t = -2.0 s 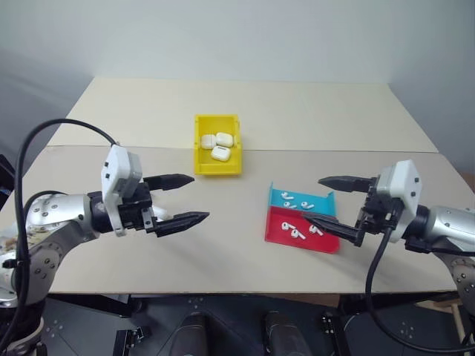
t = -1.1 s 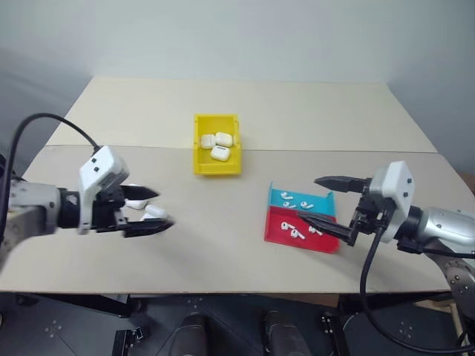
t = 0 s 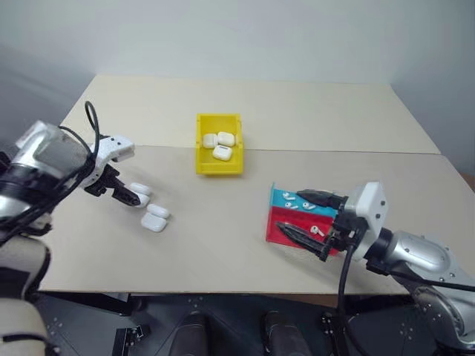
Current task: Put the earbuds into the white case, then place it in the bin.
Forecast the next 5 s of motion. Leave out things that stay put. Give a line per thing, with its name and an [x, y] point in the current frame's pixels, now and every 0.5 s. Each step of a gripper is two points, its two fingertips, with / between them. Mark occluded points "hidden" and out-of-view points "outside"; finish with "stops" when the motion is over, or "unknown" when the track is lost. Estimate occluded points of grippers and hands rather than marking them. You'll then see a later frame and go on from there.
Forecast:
white earbud charging case: [137, 196] [137, 196] [137, 196] [137, 196] [137, 196] [141, 186] [157, 142] [173, 99] [215, 138] [243, 184] [242, 192]
left gripper: [123, 185]/[140, 203] [125, 188]/[146, 201] [127, 192]/[150, 202] [127, 194]/[149, 204] [126, 195]/[149, 206] [131, 188]/[152, 198] [150, 145]/[173, 155] [169, 102]/[194, 113] [214, 136]/[230, 160] [243, 174]/[252, 212] [242, 180]/[250, 220]
right gripper: [295, 193]/[276, 222] [294, 197]/[272, 226] [298, 196]/[275, 225] [297, 194]/[274, 223] [295, 192]/[274, 221] [295, 189]/[275, 220] [299, 184]/[279, 214] [303, 178]/[283, 208] [304, 196]/[290, 221] [302, 220]/[295, 236] [298, 224]/[293, 238]

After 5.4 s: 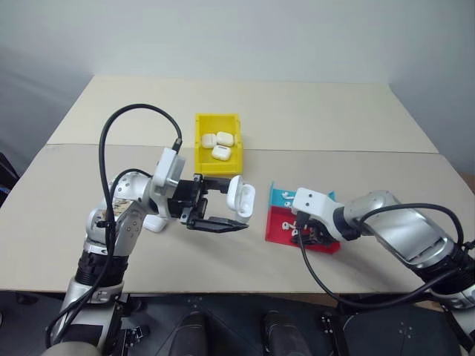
white earbud charging case: [241, 199] [240, 198] [250, 180] [260, 168] [263, 169] [265, 170] [261, 166] [259, 162] [254, 163] [251, 165] [249, 165]
white earbud: [298, 234] [297, 228] [295, 167] [288, 132] [279, 142] [271, 154] [268, 155] [266, 154] [260, 154] [256, 156] [253, 156]
left gripper: [240, 185]/[249, 226] [239, 185]/[248, 225] [248, 170]/[258, 209] [258, 159]/[270, 196] [262, 160]/[273, 198] [263, 162]/[274, 199] [260, 157]/[270, 195] [258, 154]/[269, 192] [253, 156]/[266, 192] [249, 157]/[263, 194] [247, 157]/[262, 193]
right gripper: [295, 228]/[291, 240] [296, 225]/[292, 232] [293, 165]/[289, 171] [284, 127]/[278, 135] [277, 135]/[270, 145] [276, 142]/[265, 156] [293, 147]/[284, 171] [303, 161]/[304, 189] [302, 184]/[308, 202] [299, 197]/[306, 207] [299, 199]/[304, 206]

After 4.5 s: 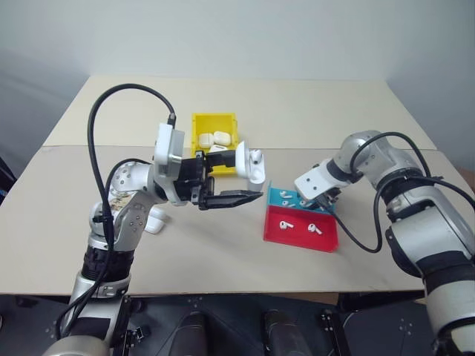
white earbud charging case: [251, 165] [249, 165] [248, 167] [252, 157] [258, 155] [259, 157] [260, 157] [263, 159] [269, 162] [275, 166] [231, 97]
white earbud: [256, 156] [253, 156] [252, 157] [258, 148] [264, 148] [266, 149] [266, 149] hidden hidden hidden hidden
white earbud: [305, 204] [303, 203] [301, 202] [315, 136] [291, 136] [276, 145] [268, 159] hidden hidden hidden hidden
left gripper: [249, 157]/[263, 194] [247, 157]/[262, 193] [246, 158]/[260, 194] [250, 150]/[264, 185] [256, 149]/[269, 184] [258, 150]/[270, 185] [259, 151]/[270, 185] [262, 152]/[273, 185] [266, 154]/[277, 185] [271, 155]/[280, 185] [219, 98]/[246, 108]
right gripper: [299, 197]/[306, 207] [299, 199]/[304, 206] [299, 200]/[301, 205] [312, 134]/[311, 142] [288, 134]/[283, 142] [276, 141]/[268, 154] [270, 153]/[261, 171] [272, 154]/[264, 171] [272, 148]/[267, 159] [272, 142]/[270, 146] [318, 139]/[318, 142]

